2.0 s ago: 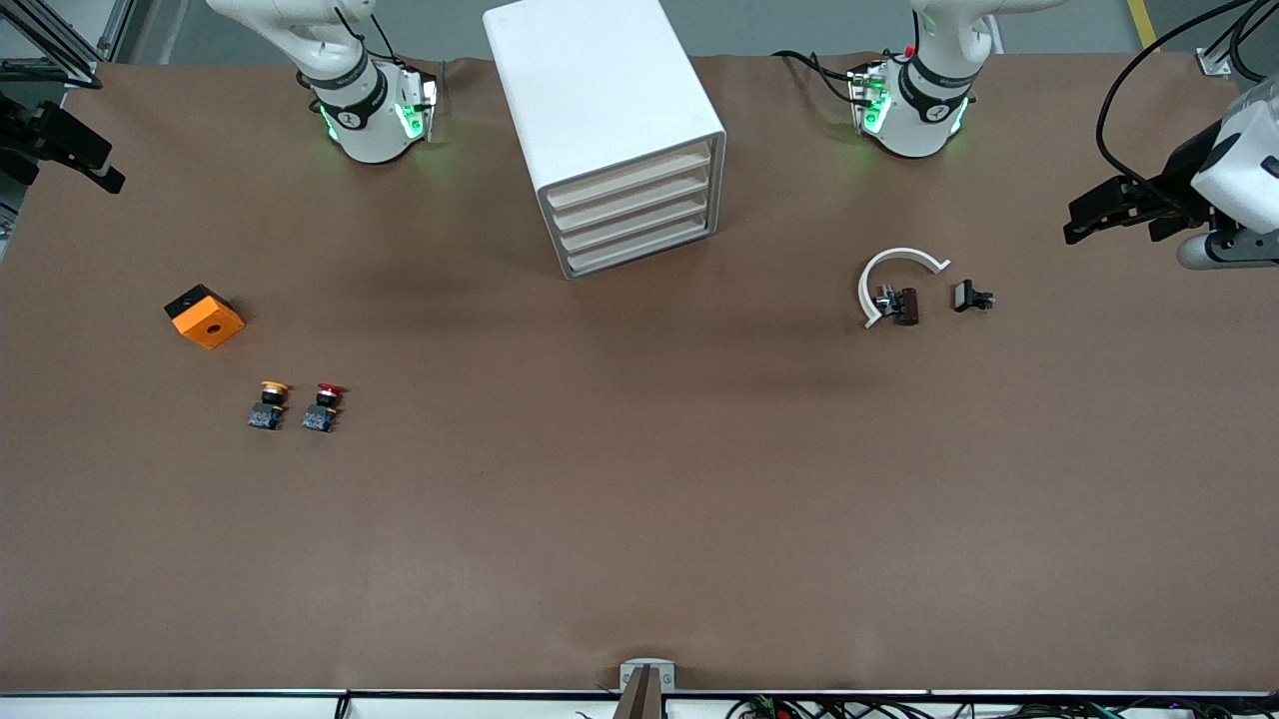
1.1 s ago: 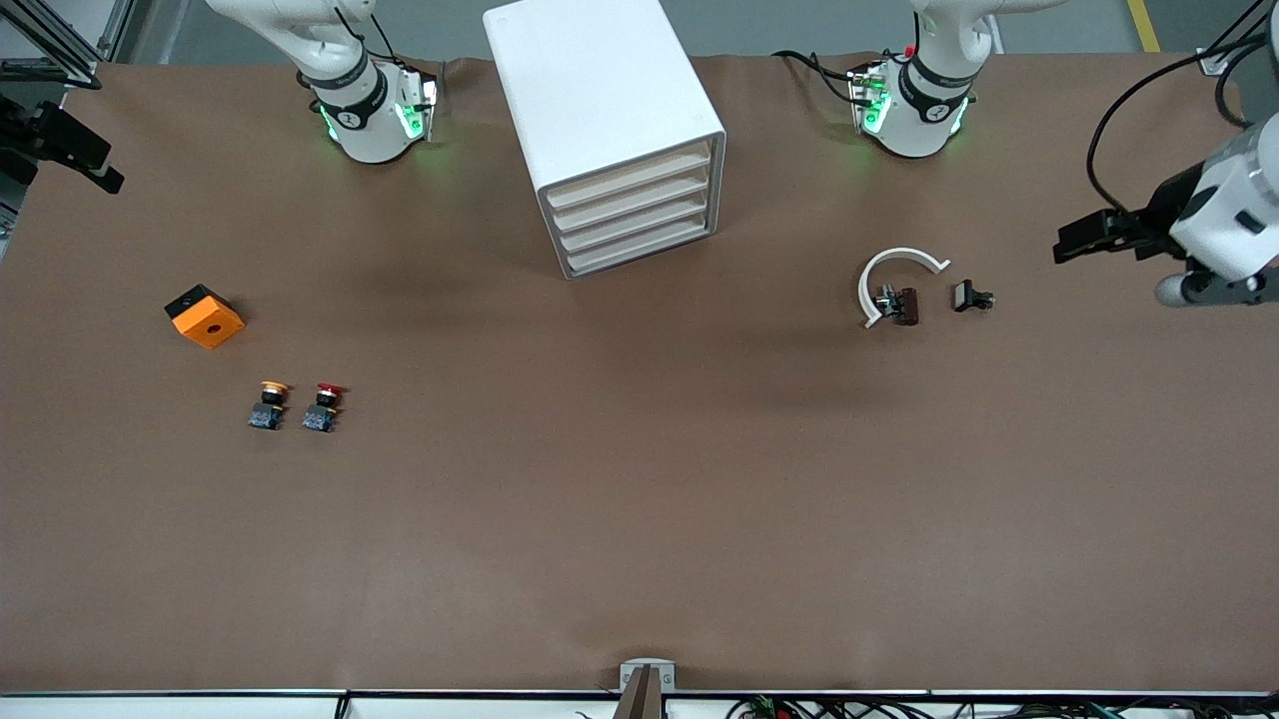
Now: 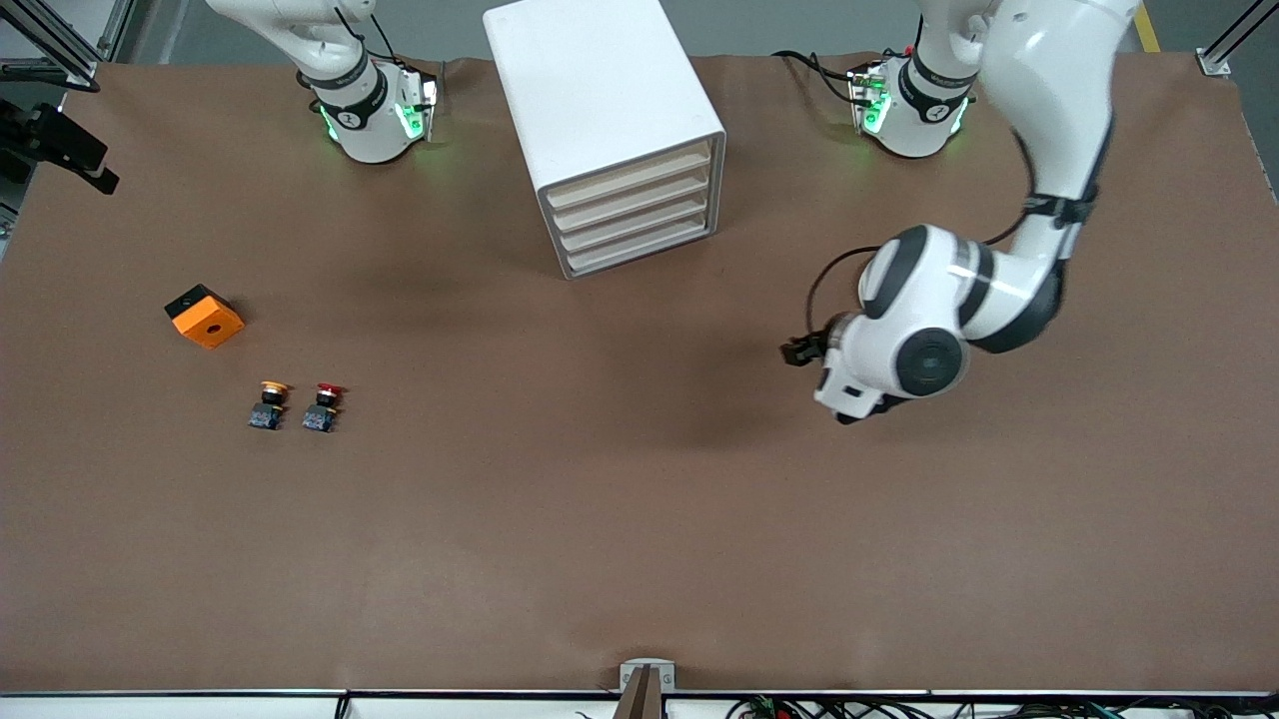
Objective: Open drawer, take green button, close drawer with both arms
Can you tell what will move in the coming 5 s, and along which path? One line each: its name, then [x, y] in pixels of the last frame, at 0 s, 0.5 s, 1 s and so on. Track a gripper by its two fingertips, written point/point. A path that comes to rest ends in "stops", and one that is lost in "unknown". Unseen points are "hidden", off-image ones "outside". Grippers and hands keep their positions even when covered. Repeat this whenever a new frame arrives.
white drawer: [626, 188] [626, 188] [626, 188] [626, 188] [626, 189] [627, 193] [631, 206] [648, 250] [653, 268] stops
robot's left gripper: [789, 343]/[841, 319] [692, 334]/[718, 286] [666, 269]/[679, 225] [670, 244]/[678, 204] [671, 228]/[675, 197] [668, 207]/[669, 200] [680, 230]/[680, 225] [707, 289]/[707, 284] [709, 302]/[710, 294] [714, 341]/[722, 300] [754, 385]/[780, 331]
robot's right gripper: [30, 178]/[113, 188] [32, 177]/[116, 183] [34, 178]/[118, 184] [58, 210]/[139, 215] [93, 265]/[167, 268] [108, 267]/[173, 289] [213, 256]/[262, 301] [344, 251]/[379, 306] [488, 258]/[511, 313] [561, 261]/[581, 314] [609, 262]/[628, 312]

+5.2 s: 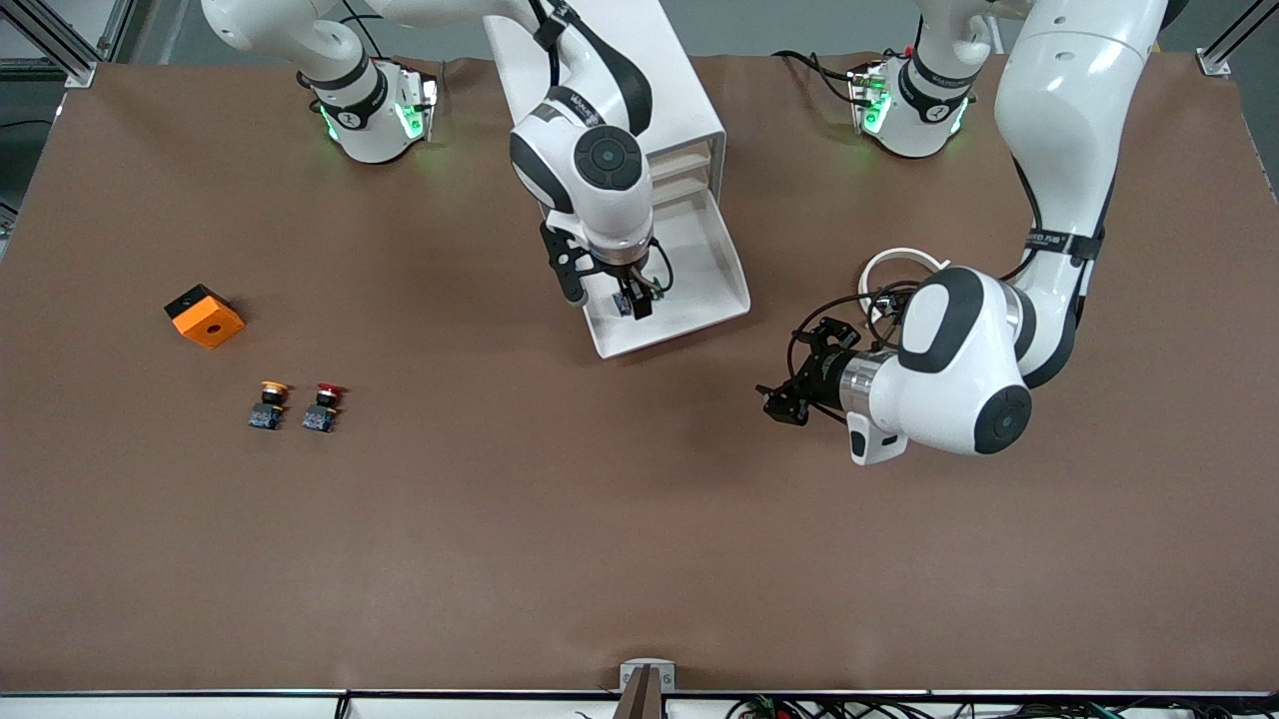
green push button: [637, 296] [637, 296] [637, 296] [637, 296] [637, 296] [637, 296] [637, 297] [595, 294] [527, 288] [458, 282] [383, 291]
robot's left gripper: [761, 388]/[793, 337] [776, 371]/[823, 347] [764, 370]/[815, 357] [748, 385]/[800, 371] [744, 387]/[796, 373] [744, 387]/[796, 373] [744, 388]/[796, 374] [744, 388]/[796, 374] [744, 390]/[796, 375] [729, 386]/[779, 367] [689, 370]/[736, 349]
robot's right gripper: [614, 260]/[635, 308] [614, 266]/[638, 312] [611, 281]/[635, 326] [608, 285]/[631, 329] [606, 287]/[630, 332] [609, 290]/[633, 334] [614, 298]/[630, 329] [615, 310]/[625, 330] [553, 311]/[566, 332] [433, 300]/[452, 321] [335, 312]/[359, 328]

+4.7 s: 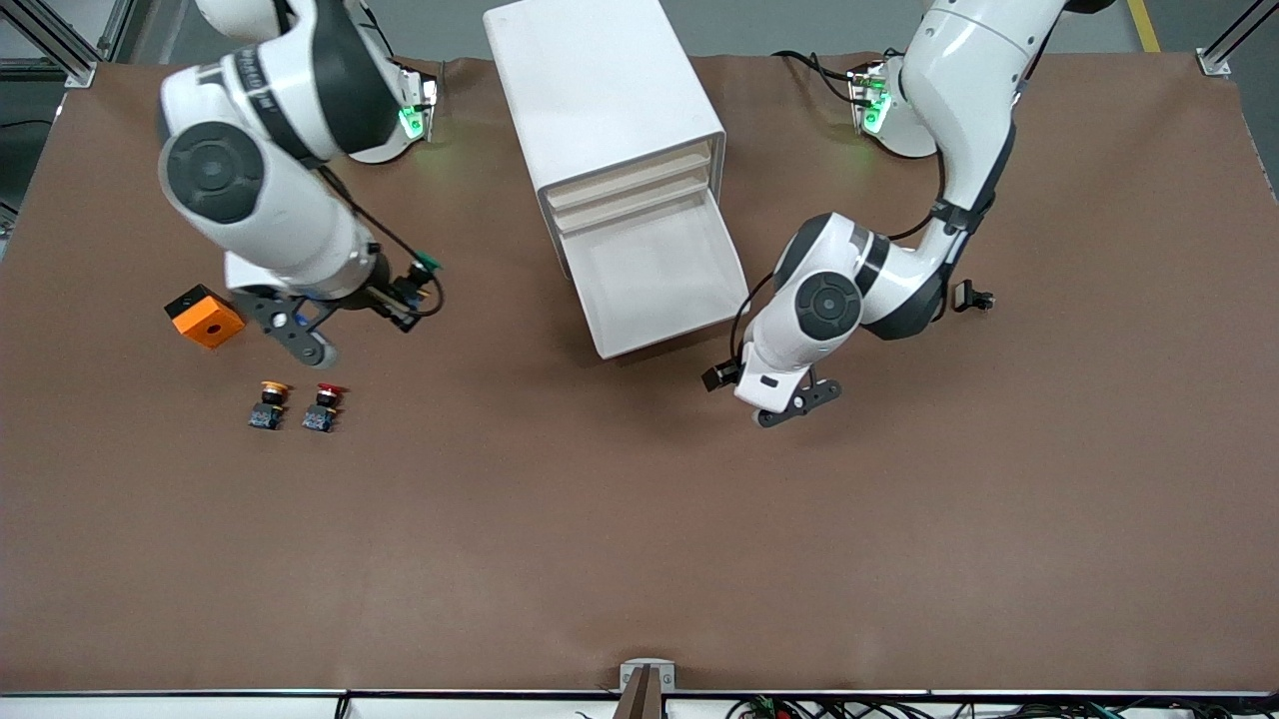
white drawer: [653, 274] [647, 256] [640, 233] [629, 199] [626, 188] stops
green push button: [416, 278] [358, 300] [323, 323] [332, 344] [340, 362] [347, 378] [353, 394] [366, 401] [378, 407] stops
robot's left gripper: [715, 381]/[763, 360] [671, 356]/[717, 335] [634, 314]/[679, 291] [611, 276]/[652, 249] [603, 266]/[641, 235] [612, 297]/[649, 262] [719, 392]/[759, 353] [864, 326]/[927, 303] [988, 236]/[1061, 236] [1078, 232]/[1157, 236] [1088, 239]/[1169, 244]
robot's right gripper: [386, 300]/[408, 318] [301, 325]/[327, 337] [308, 350]/[332, 360] [322, 375]/[345, 383] [313, 391]/[335, 397] [325, 409]/[346, 414] [336, 418]/[357, 423] [357, 426]/[378, 431] [360, 428]/[381, 434] [361, 427]/[381, 433] [340, 426]/[385, 440]

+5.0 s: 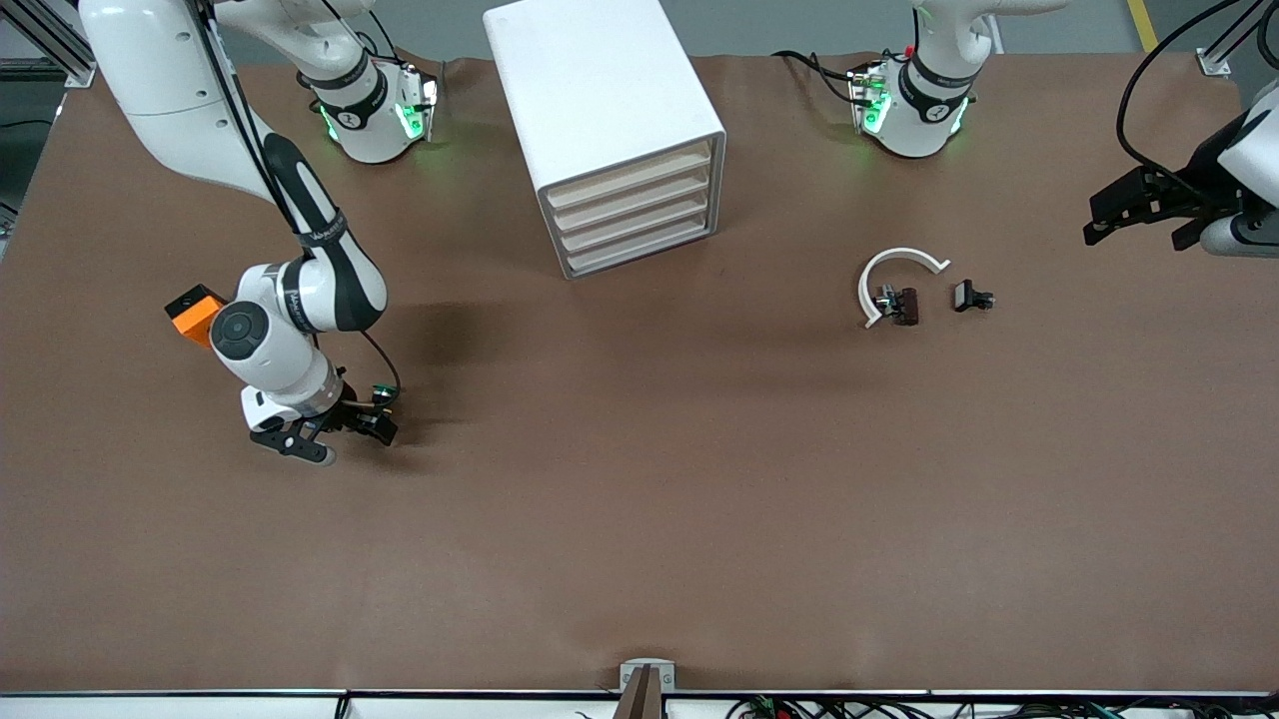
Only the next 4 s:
robot's right gripper: [339, 426]/[385, 440] [317, 422]/[365, 436] [257, 385]/[310, 399] [144, 306]/[208, 317] [75, 285]/[148, 294] [19, 265]/[97, 277] [4, 200]/[84, 216] [34, 171]/[113, 183] [39, 178]/[119, 185]

